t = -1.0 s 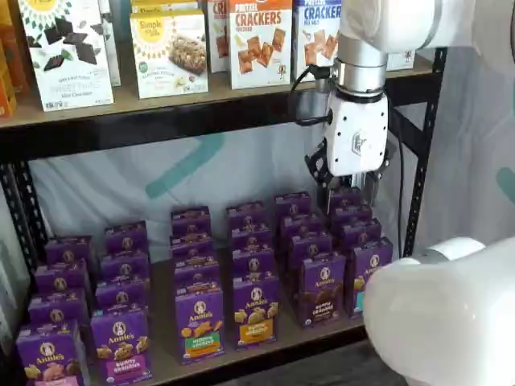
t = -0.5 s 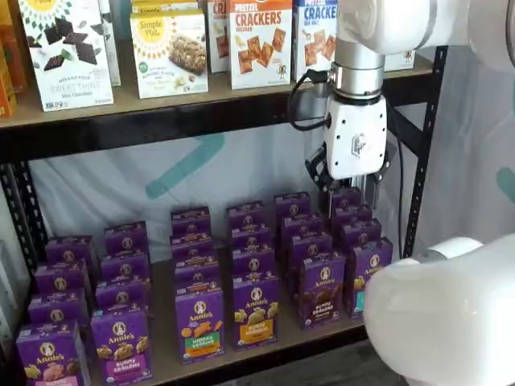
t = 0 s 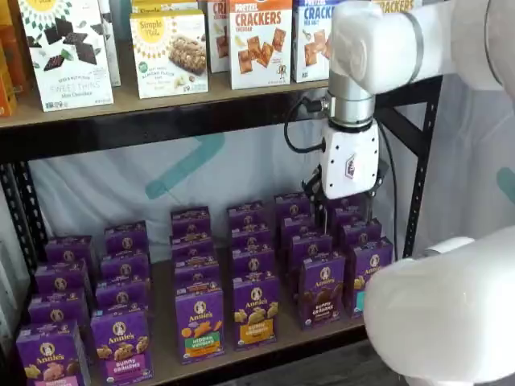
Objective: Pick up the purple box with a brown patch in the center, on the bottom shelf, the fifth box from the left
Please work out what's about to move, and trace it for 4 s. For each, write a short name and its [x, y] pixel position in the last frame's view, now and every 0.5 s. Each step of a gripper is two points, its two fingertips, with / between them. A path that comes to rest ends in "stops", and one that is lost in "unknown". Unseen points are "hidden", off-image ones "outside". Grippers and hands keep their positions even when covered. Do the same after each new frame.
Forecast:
robot gripper: [323, 234]/[368, 225] [315, 253]/[356, 243] [309, 266]/[350, 257] [308, 272]/[345, 264] [307, 270]/[342, 263] [307, 270]/[340, 263] stops

